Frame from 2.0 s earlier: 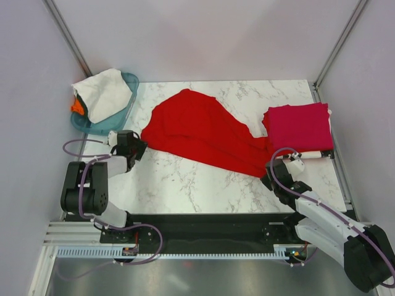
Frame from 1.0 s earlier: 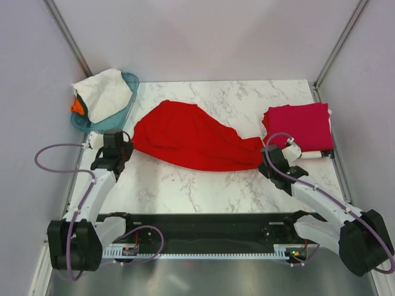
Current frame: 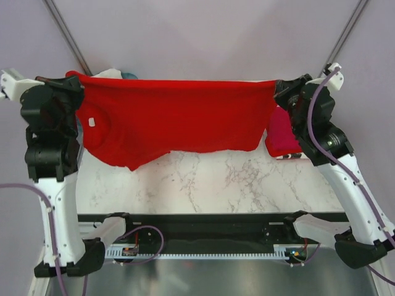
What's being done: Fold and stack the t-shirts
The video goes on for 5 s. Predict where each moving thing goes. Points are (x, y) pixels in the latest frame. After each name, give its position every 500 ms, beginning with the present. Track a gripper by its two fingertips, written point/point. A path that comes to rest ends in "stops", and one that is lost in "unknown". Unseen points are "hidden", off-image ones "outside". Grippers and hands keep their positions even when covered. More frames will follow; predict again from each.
red t-shirt: (171, 118) (180, 77) (181, 67) (189, 109) (193, 133) (195, 141) stops
robot's left gripper: (75, 75)/(75, 75) (107, 51)/(107, 51) (103, 33)/(103, 33) (128, 116)/(128, 116) (127, 150)/(127, 150) (134, 182)/(135, 179) (115, 169)/(122, 153) (131, 120)/(142, 107) (148, 96)/(159, 86) (156, 91)/(164, 84) (157, 94)/(165, 87)
robot's right gripper: (279, 81)/(279, 81) (275, 56)/(275, 56) (273, 43)/(273, 43) (260, 126)/(260, 126) (262, 158)/(262, 158) (265, 173)/(265, 174) (264, 161)/(271, 167) (250, 125)/(257, 128) (241, 103)/(250, 106) (250, 106)/(259, 108) (253, 111)/(263, 112)

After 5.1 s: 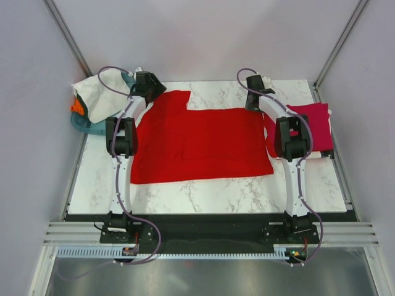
robot's left gripper: (158, 95)/(166, 88) (159, 93)/(167, 86) (159, 92)/(167, 86) (156, 85)/(166, 78) (155, 87)/(165, 80) (155, 89)/(165, 82) (157, 94)/(167, 88) (156, 98)/(166, 92) (166, 97)/(166, 97) (164, 89)/(164, 89) (161, 91)/(161, 91)
robot's right gripper: (253, 109)/(263, 111) (254, 107)/(259, 108) (253, 106)/(263, 108) (256, 97)/(267, 100) (255, 102)/(262, 105) (257, 104)/(257, 104) (257, 104)/(257, 104) (253, 102)/(253, 102) stops

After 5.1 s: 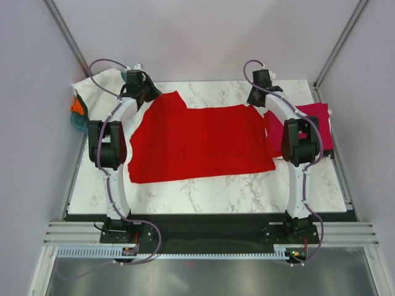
red t-shirt: (196, 140) (196, 141) (196, 141) (197, 141) (199, 142) (199, 145) (199, 150) (200, 152) stops
robot's left gripper: (161, 93)/(161, 93) (160, 90)/(160, 90) (148, 95)/(148, 95) (150, 94)/(150, 94) (156, 101)/(156, 101) (152, 111)/(152, 111) (149, 122)/(149, 122) (143, 130)/(143, 130) (140, 142)/(140, 142) (132, 151)/(140, 145) (131, 146)/(142, 135)
robot's right gripper: (253, 103)/(253, 103) (255, 103)/(255, 103) (256, 107)/(256, 107) (259, 105)/(259, 105) (267, 111)/(267, 111) (265, 114)/(265, 114) (264, 121)/(264, 121) (267, 128)/(267, 128) (269, 139)/(269, 139) (267, 140)/(272, 144) (236, 128)/(241, 130)

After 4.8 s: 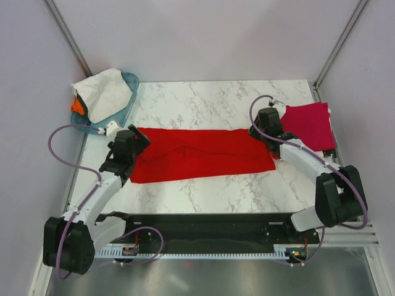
robot's left gripper: (132, 147)/(144, 136) (132, 152)/(142, 140) (127, 154)/(137, 142) (123, 152)/(134, 140) (123, 151)/(134, 140) (123, 152)/(135, 141) (124, 153)/(135, 142) (128, 148)/(138, 137) (134, 140)/(143, 130) (146, 133)/(152, 125) (151, 129)/(151, 129)
robot's right gripper: (250, 129)/(256, 131) (198, 139)/(205, 139) (174, 138)/(181, 137) (174, 146)/(181, 144) (168, 137)/(176, 135) (169, 140)/(172, 139) (172, 144)/(172, 144) (174, 152)/(174, 152) (175, 159)/(182, 159) (167, 140)/(174, 139) (160, 144)/(166, 143)

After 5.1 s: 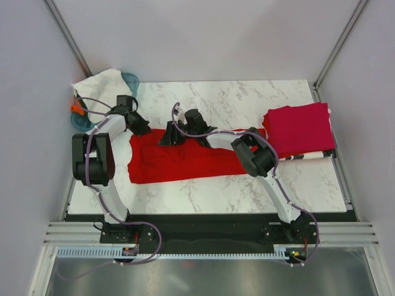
robot's left gripper: (151, 131)/(151, 131) (153, 137)/(153, 137) (152, 138)/(152, 138) (152, 138)/(152, 138) (152, 138)/(152, 138) (152, 139)/(152, 139) (152, 137)/(152, 137) (148, 134)/(148, 134) (155, 161)/(155, 161) (157, 169)/(157, 169) (154, 175)/(154, 175)
robot's right gripper: (159, 145)/(165, 144) (157, 153)/(163, 152) (161, 171)/(166, 169) (150, 148)/(155, 144) (152, 157)/(157, 155) (162, 178)/(165, 175) (167, 191)/(171, 186) (175, 170)/(183, 167) (184, 176)/(187, 175) (187, 180)/(187, 180) (189, 179)/(191, 178)

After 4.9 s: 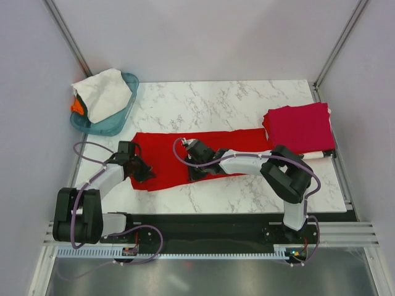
red t-shirt: (199, 157) (199, 157) (199, 156) (200, 154) (201, 154) (203, 154) (204, 153) (204, 152) (204, 152) (204, 147) (201, 140)
robot's left gripper: (154, 175)/(154, 175) (148, 160)/(148, 160) (150, 150)/(150, 150) (156, 150)/(156, 150) (166, 133)/(166, 133) (200, 112)/(200, 112) (206, 108)/(206, 108) (193, 109)/(194, 108) (183, 153)/(184, 152) (181, 147)/(181, 147) (177, 145)/(178, 144)
robot's right gripper: (190, 179)/(190, 179) (198, 164)/(199, 164) (240, 158)/(240, 158) (249, 163)/(249, 163) (230, 174)/(230, 174) (191, 194)/(192, 194) (220, 161)/(223, 161) (227, 132)/(232, 133) (222, 122)/(222, 122) (223, 116)/(223, 116) (220, 114)/(225, 116)

